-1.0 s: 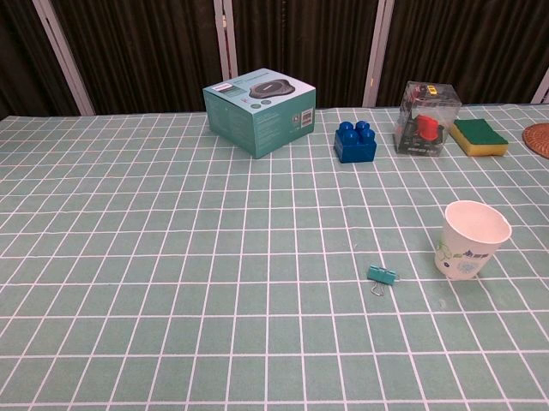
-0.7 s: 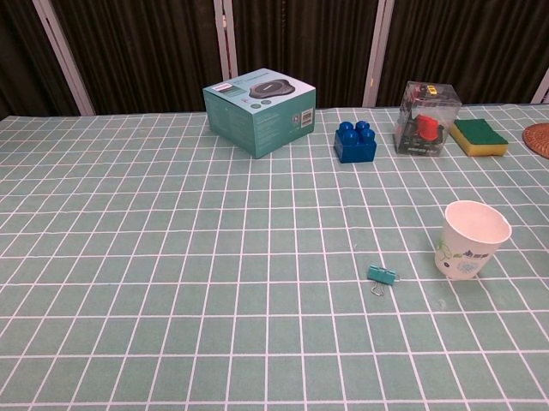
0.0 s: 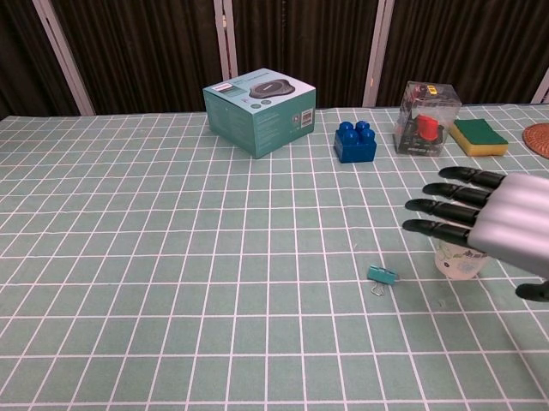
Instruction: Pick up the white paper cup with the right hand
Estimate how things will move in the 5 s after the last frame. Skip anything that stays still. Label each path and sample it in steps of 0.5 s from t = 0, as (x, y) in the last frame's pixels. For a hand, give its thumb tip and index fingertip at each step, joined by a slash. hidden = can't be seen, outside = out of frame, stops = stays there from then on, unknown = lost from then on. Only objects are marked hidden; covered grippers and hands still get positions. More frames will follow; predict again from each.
white paper cup: (470, 241) (470, 241) (483, 236) (484, 236) (468, 239) (458, 229) (470, 243) (470, 247) (473, 254) (471, 253) (467, 247)
five-fingered robot hand: (516, 291)/(403, 225) (492, 287)/(395, 247) (504, 273)/(420, 240) (496, 260)/(428, 230) (485, 250)/(425, 215) (466, 254)/(433, 207) (477, 268)/(422, 190) (492, 261)/(415, 187) (494, 281)/(400, 226) (496, 281)/(402, 234) (493, 273)/(403, 232)

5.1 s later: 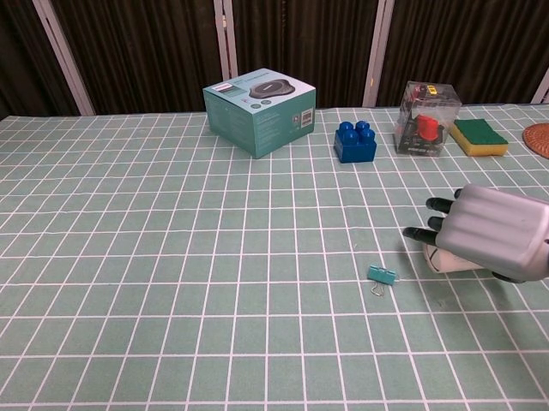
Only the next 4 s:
white paper cup: (467, 247) (464, 240) (442, 224) (385, 218) (345, 234) (367, 245) (376, 249) (382, 262) (394, 267)
five-fingered robot hand: (492, 272)/(403, 232) (489, 266)/(407, 225) (451, 256)/(390, 190) (387, 251)/(345, 175) (347, 265)/(306, 192) (371, 277)/(328, 205) (386, 283)/(340, 212) (403, 302)/(347, 221) (422, 281)/(361, 179)

